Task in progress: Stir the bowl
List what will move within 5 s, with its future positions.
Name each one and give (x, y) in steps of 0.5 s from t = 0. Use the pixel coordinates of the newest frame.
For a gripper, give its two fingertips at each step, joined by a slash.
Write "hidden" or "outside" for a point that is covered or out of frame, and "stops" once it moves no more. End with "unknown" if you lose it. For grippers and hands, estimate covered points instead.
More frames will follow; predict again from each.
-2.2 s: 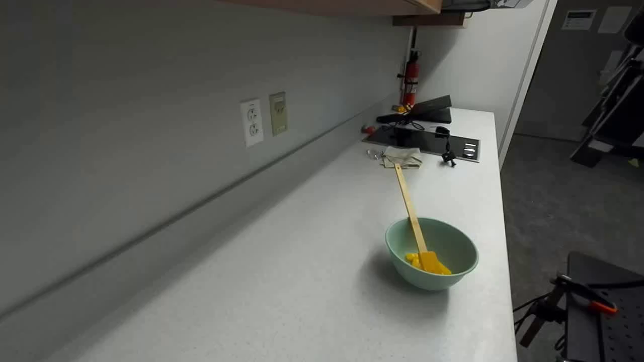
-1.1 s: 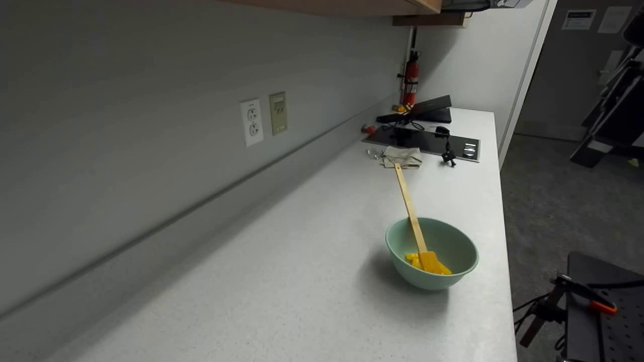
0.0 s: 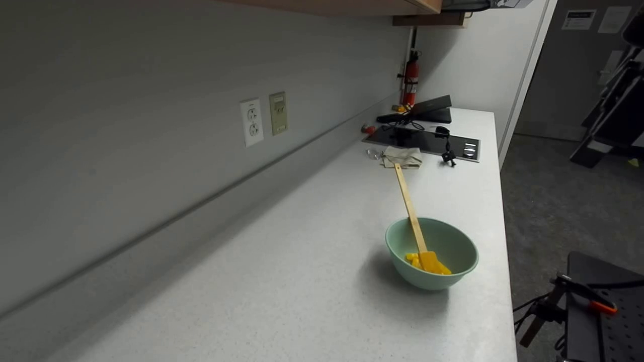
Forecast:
gripper: (590, 124)/(580, 157) (585, 129)/(574, 161) (583, 134)/(569, 166) (535, 148)/(501, 167) (524, 148)/(483, 160) (506, 150)/(466, 159) (472, 153)/(436, 160) (462, 162)/(427, 167) (435, 167)/(401, 168) (432, 168)/(398, 169) (425, 175)/(392, 178)

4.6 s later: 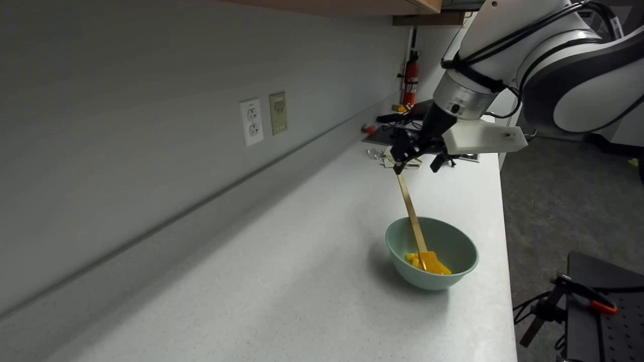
yellow spatula with wooden handle: (418, 228) (418, 228) (418, 228) (417, 228) (412, 226) (407, 218) (409, 215) (415, 215) (417, 222) (416, 217) (416, 210)
gripper: (431, 170)/(398, 172) (423, 174)/(390, 178) (412, 177)/(382, 178) (394, 178)/(383, 179) (389, 176)/(386, 176) (388, 158)/(385, 158) (394, 150)/(391, 150) (405, 150)/(402, 150) (407, 158)/(403, 158) (406, 154)/(402, 154) (404, 134)/(401, 134)

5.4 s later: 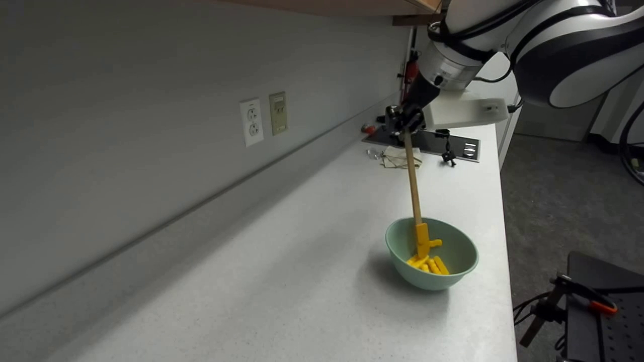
yellow spatula with wooden handle: (417, 205) (422, 229) (412, 223) (412, 205) (406, 214) (410, 229) (416, 234) (411, 225) (416, 213) (403, 234) (399, 231)
green bowl: (432, 253) (437, 260) (440, 263) (440, 263) (440, 263) (440, 263) (442, 267) (442, 267) (442, 267) (440, 268) (434, 270)
yellow toy fries: (429, 262) (433, 274) (434, 275) (435, 274) (435, 274) (438, 276) (437, 281) (438, 281) (436, 278) (435, 280) (427, 282)
gripper: (402, 139)/(398, 139) (398, 164)/(394, 164) (390, 158)/(386, 158) (385, 137)/(381, 138) (382, 145)/(379, 146) (380, 157)/(377, 158) (382, 163)/(379, 163) (380, 154)/(377, 155) (382, 143)/(379, 144) (374, 161)/(371, 161) (373, 163)/(369, 163)

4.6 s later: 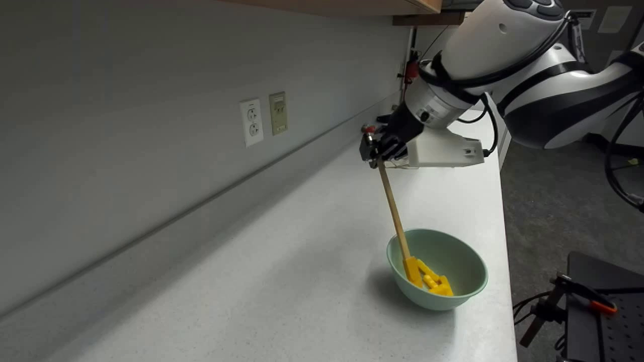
yellow spatula with wooden handle: (403, 238) (399, 228) (401, 216) (404, 220) (408, 225) (409, 216) (404, 229) (404, 235) (407, 227) (408, 224) (405, 232)
gripper: (372, 166)/(369, 166) (374, 157)/(371, 157) (377, 144)/(374, 144) (376, 165)/(373, 165) (380, 157)/(377, 158) (379, 142)/(376, 142) (374, 160)/(370, 160) (374, 167)/(370, 167) (382, 148)/(379, 149) (377, 159)/(374, 160) (377, 168)/(374, 168)

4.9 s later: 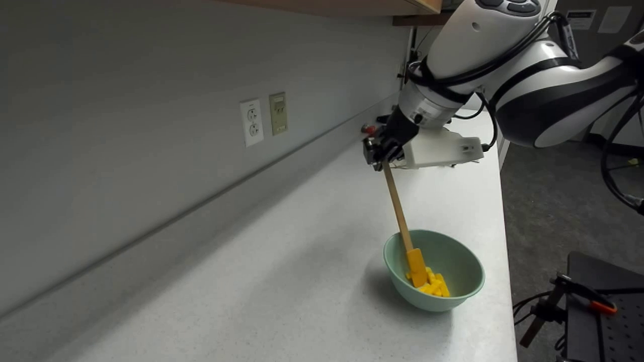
yellow spatula with wooden handle: (406, 232) (404, 232) (403, 232) (403, 231) (410, 222) (415, 217) (410, 228) (406, 237) (414, 221) (407, 230) (405, 235)
gripper: (377, 168)/(374, 168) (379, 168)/(375, 168) (382, 165)/(378, 165) (383, 170)/(379, 170) (389, 167)/(386, 167) (392, 150)/(389, 150) (388, 161)/(385, 161) (385, 172)/(381, 173) (389, 153)/(386, 153) (382, 170)/(379, 170) (384, 173)/(381, 173)

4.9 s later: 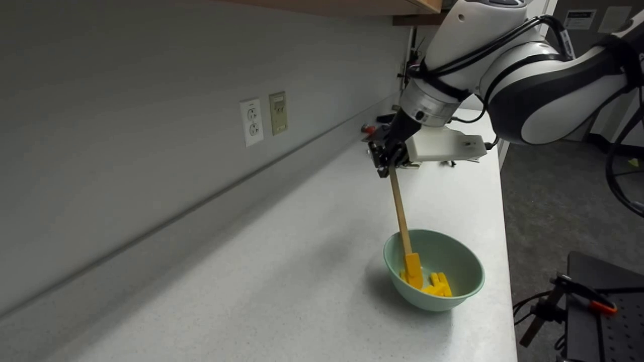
yellow spatula with wooden handle: (404, 235) (407, 231) (409, 226) (410, 223) (407, 229) (408, 230) (408, 227) (405, 228) (411, 216) (410, 225) (408, 235)
gripper: (383, 175)/(380, 175) (386, 163)/(383, 163) (381, 174)/(378, 174) (386, 159)/(383, 159) (383, 172)/(380, 172) (385, 166)/(382, 167) (385, 164)/(382, 165) (381, 173)/(378, 174) (384, 151)/(381, 152) (375, 173)/(372, 173) (378, 181)/(368, 182)

